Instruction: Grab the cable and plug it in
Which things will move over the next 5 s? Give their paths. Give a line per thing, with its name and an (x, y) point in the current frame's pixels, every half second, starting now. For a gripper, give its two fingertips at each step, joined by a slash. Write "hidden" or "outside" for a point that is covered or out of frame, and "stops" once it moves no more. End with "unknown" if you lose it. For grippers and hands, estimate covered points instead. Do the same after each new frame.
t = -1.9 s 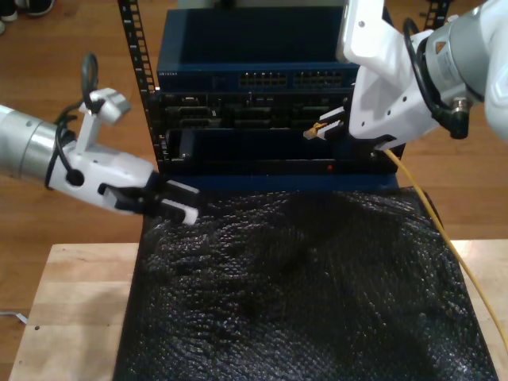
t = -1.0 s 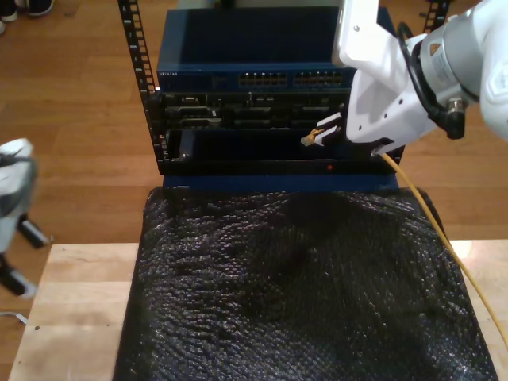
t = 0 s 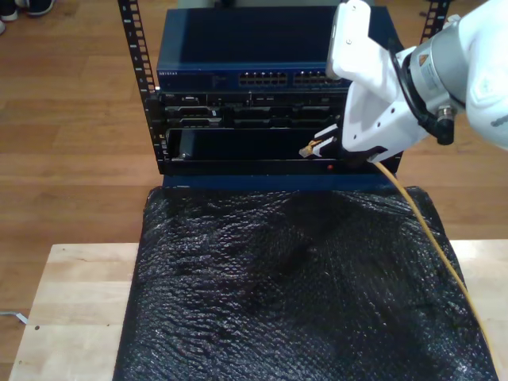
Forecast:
yellow ethernet cable: (422, 223) (422, 224) (421, 224) (421, 225) (420, 227) (416, 236) (417, 238) (421, 236) (427, 235) (433, 238) (433, 244)
robot's right gripper: (326, 150)/(327, 143) (326, 152)/(327, 146) (326, 153)/(327, 147) (325, 155)/(326, 148) (326, 153)/(326, 147) (332, 159)/(333, 153) (320, 150)/(321, 144) (328, 152)/(329, 145) (339, 134)/(340, 128) (341, 123)/(342, 118) (341, 137)/(342, 131)

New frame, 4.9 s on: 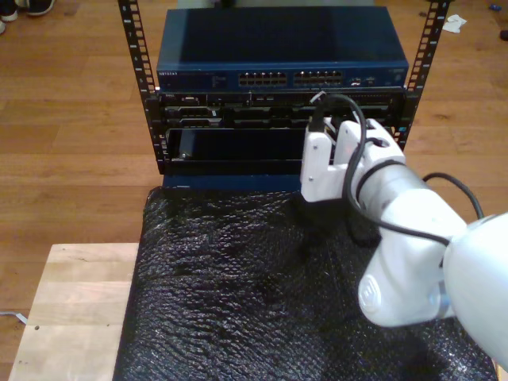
yellow ethernet cable: (433, 244) (433, 243) (433, 242) (433, 238) (434, 232) (438, 226) (439, 220) (435, 214) (427, 210) (422, 207) (421, 205)
robot's right gripper: (337, 129)/(338, 123) (345, 141)/(346, 135) (334, 133)/(334, 128) (328, 126)/(328, 120) (345, 111)/(346, 106) (364, 105)/(365, 99) (362, 95)/(363, 90) (363, 94)/(364, 89) (354, 94)/(355, 90) (348, 95)/(349, 91) (349, 88)/(349, 84)

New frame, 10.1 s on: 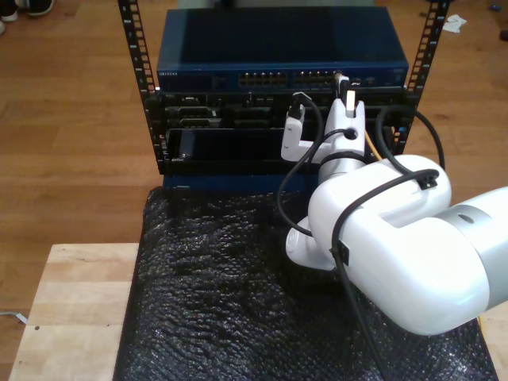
robot's right gripper: (346, 89)/(347, 85) (345, 88)/(346, 84) (345, 88)/(346, 84) (345, 88)/(345, 84) (349, 81)/(350, 77) (344, 87)/(345, 83) (342, 85)/(343, 81) (341, 86)/(342, 82) (341, 85)/(342, 81) (336, 94)/(338, 84) (341, 110)/(345, 86)

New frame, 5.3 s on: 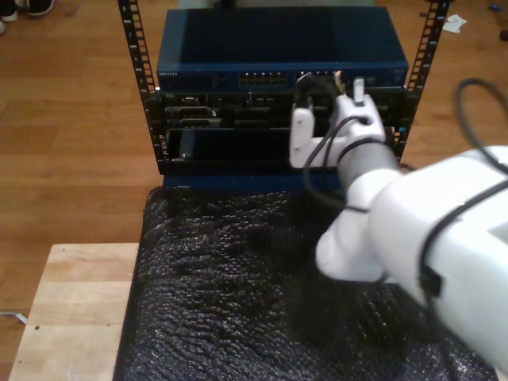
robot's right gripper: (341, 121)/(346, 81) (394, 116)/(395, 71) (488, 167)/(476, 119) outside outside outside outside outside outside outside outside

